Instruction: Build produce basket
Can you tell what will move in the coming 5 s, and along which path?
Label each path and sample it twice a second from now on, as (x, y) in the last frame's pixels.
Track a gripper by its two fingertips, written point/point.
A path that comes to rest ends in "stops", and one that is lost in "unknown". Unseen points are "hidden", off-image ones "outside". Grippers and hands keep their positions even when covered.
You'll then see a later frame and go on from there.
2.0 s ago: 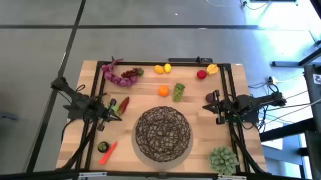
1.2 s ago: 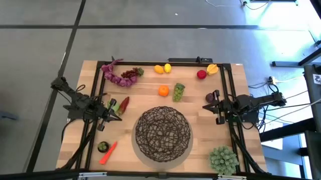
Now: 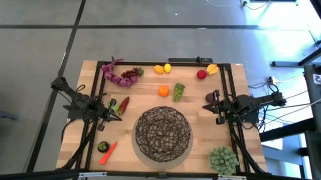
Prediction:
robot's left gripper: (122, 121)/(122, 121) (122, 104)/(122, 104) (120, 91)/(120, 91) (118, 105)/(118, 105) (120, 102)/(120, 102) (121, 102)/(121, 102) (120, 102)/(122, 104) (108, 102)/(112, 102) (105, 103)/(109, 104) stops
robot's right gripper: (203, 107)/(203, 107) (203, 107)/(203, 107) (203, 107)/(203, 107) (205, 106)/(205, 105) (205, 100)/(205, 99) (201, 100)/(201, 100) (199, 102)/(199, 102) stops

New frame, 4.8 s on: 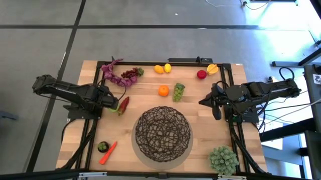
green pear: (113, 105) (113, 105) (113, 105) (113, 105) (113, 105) (113, 105) hidden hidden (129, 100) (150, 109) (157, 122)
robot's left gripper: (104, 102)/(108, 103) (105, 101)/(109, 101) (105, 101)/(108, 102) (106, 101)/(109, 102) (106, 101)/(109, 102) (107, 101)/(107, 101) (107, 101)/(107, 101) (112, 96)/(112, 96) (128, 93)/(128, 93) (150, 105)/(150, 105) (159, 118)/(159, 118)
robot's right gripper: (199, 103)/(199, 103) (199, 103)/(199, 103) (199, 105)/(199, 105) (199, 105)/(199, 105) (199, 105)/(199, 105) (199, 105)/(199, 105) (199, 105)/(199, 105) (199, 104)/(199, 103) (198, 100)/(198, 99) (197, 102)/(197, 102) (199, 110)/(199, 110)

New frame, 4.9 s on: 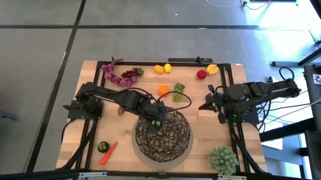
robot's left gripper: (157, 116)/(157, 116) (163, 121)/(163, 121) (165, 123)/(165, 123) (165, 122)/(165, 122) (164, 119)/(165, 121) (160, 113)/(161, 116) (151, 112)/(152, 114) (130, 131)/(132, 134) (107, 149)/(109, 151) (101, 146)/(103, 147) (99, 143)/(101, 144)
robot's right gripper: (199, 109)/(199, 109) (200, 112)/(200, 111) (200, 112)/(200, 111) (200, 112)/(200, 111) (200, 112)/(200, 111) (200, 110)/(200, 110) (205, 103)/(205, 103) (207, 107)/(207, 107) (205, 109)/(205, 109) (205, 113)/(205, 113) (204, 113)/(204, 113)

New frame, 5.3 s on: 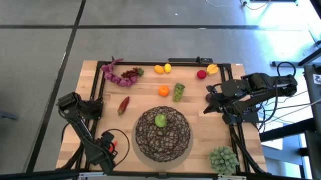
green pear: (160, 120) (160, 120) (160, 120) (160, 120) (160, 120) hidden (160, 120) (160, 120) (164, 120) (167, 120) (167, 120)
robot's left gripper: (99, 141)/(101, 143) (99, 142)/(101, 143) (101, 143)/(101, 143) (106, 138)/(106, 138) (131, 124)/(131, 124) (154, 128)/(154, 128) (153, 130)/(153, 130) (150, 128)/(150, 128) (153, 126)/(153, 126) (154, 123)/(154, 124) (153, 122)/(153, 124)

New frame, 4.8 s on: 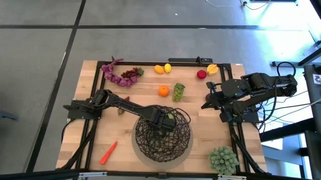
robot's left gripper: (154, 122)/(154, 125) (151, 118)/(152, 121) (149, 101)/(150, 104) (141, 88)/(143, 90) (143, 86)/(144, 88) (159, 85)/(158, 87) (158, 77)/(158, 80) stops
robot's right gripper: (202, 108)/(202, 108) (201, 107)/(201, 107) (208, 100)/(208, 100) (209, 91)/(209, 90) (206, 92)/(210, 85) (206, 92)/(210, 86) (206, 92)/(210, 86) (206, 92)/(210, 86) (204, 95)/(212, 85) (202, 96)/(207, 86) (202, 101)/(210, 94)

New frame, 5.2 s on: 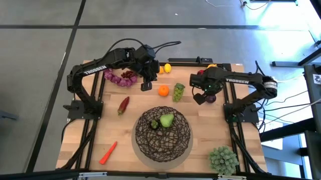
robot's left gripper: (158, 77)/(157, 80) (159, 76)/(158, 79) (161, 75)/(161, 78) (161, 75)/(161, 78) (161, 75)/(161, 78) (160, 75)/(160, 78) (159, 85)/(157, 88) (152, 92)/(151, 94) (150, 95)/(148, 98) stops
robot's right gripper: (204, 101)/(213, 95) (205, 98)/(215, 94) (207, 101)/(216, 97) (204, 103)/(213, 98) (204, 102)/(211, 98) (197, 96)/(203, 91) (185, 96)/(191, 91) (178, 117)/(183, 110) (172, 131)/(176, 124) (172, 135)/(176, 128) (172, 138)/(177, 130)

